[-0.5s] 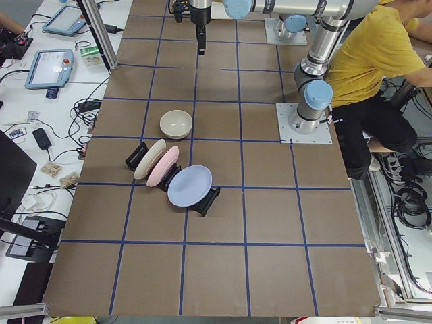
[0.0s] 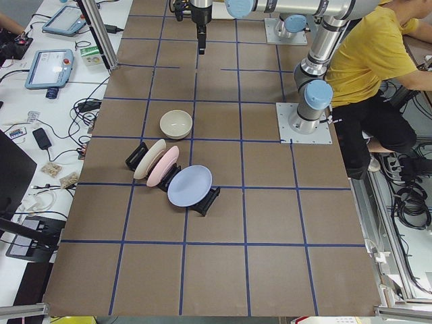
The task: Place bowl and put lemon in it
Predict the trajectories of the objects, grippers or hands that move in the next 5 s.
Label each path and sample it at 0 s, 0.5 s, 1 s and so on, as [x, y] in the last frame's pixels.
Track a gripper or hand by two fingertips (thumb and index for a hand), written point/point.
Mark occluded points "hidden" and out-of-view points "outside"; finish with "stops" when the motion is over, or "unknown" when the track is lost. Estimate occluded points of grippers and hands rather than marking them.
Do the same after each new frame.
cream bowl: [176, 124] [176, 124] [176, 124] [178, 123] [180, 122] [182, 120] [185, 98] [188, 78] [193, 67] [196, 62] [196, 61]
green-handled reacher stick: hidden hidden hidden hidden hidden [420, 95] [399, 140] [381, 177] stops
right gripper: [202, 54]/[202, 51] [190, 83]/[190, 79] [179, 110]/[179, 105] [179, 119]/[179, 114] [179, 127]/[179, 123] [180, 133]/[180, 130] [183, 110]/[183, 107] [188, 89]/[188, 86] [195, 78]/[195, 75] [197, 73]/[197, 70] [195, 72]/[195, 68]
human hand on the left: outside outside outside outside outside [405, 91]/[401, 98] [386, 106]/[384, 114] [370, 119]/[369, 128] [368, 124]/[366, 133] stops
human hand on the right: outside outside outside outside outside outside outside [380, 96]/[381, 101] [373, 116]/[374, 125] [369, 125]/[371, 135] [369, 124]/[371, 133]

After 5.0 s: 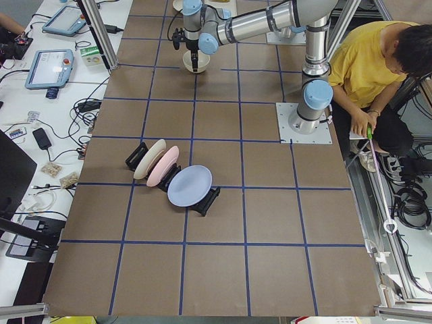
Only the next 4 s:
green-handled reacher stick: [380, 177] [379, 175] [378, 173] [378, 171] [378, 171] [380, 173] [383, 181] [389, 194] [394, 207]
right gripper: [195, 72]/[195, 68] [195, 71]/[195, 67] [196, 71]/[196, 67] [197, 68]/[197, 64] [202, 59]/[202, 56] [204, 55]/[204, 52] [201, 56]/[201, 53] [201, 54]/[201, 50] [201, 51]/[201, 48]
left gripper: outside outside outside [194, 62]/[194, 58] [192, 61]/[192, 56] [194, 56]/[194, 52] [198, 49]/[198, 46] outside outside
human hand on the left: [370, 126]/[367, 136] [380, 106]/[379, 114] [389, 86]/[392, 92] [394, 76]/[398, 81] [385, 91]/[386, 99] [377, 107]/[376, 118] [375, 124]/[372, 135] [380, 136]/[378, 146] [385, 148]/[383, 157]
human hand on the right: [369, 124]/[371, 133] [368, 123]/[371, 133] [366, 123]/[370, 133] [365, 122]/[370, 134] [366, 123]/[371, 134] [368, 124]/[372, 134] [369, 125]/[373, 135] [366, 128]/[369, 136] [362, 130]/[366, 137]

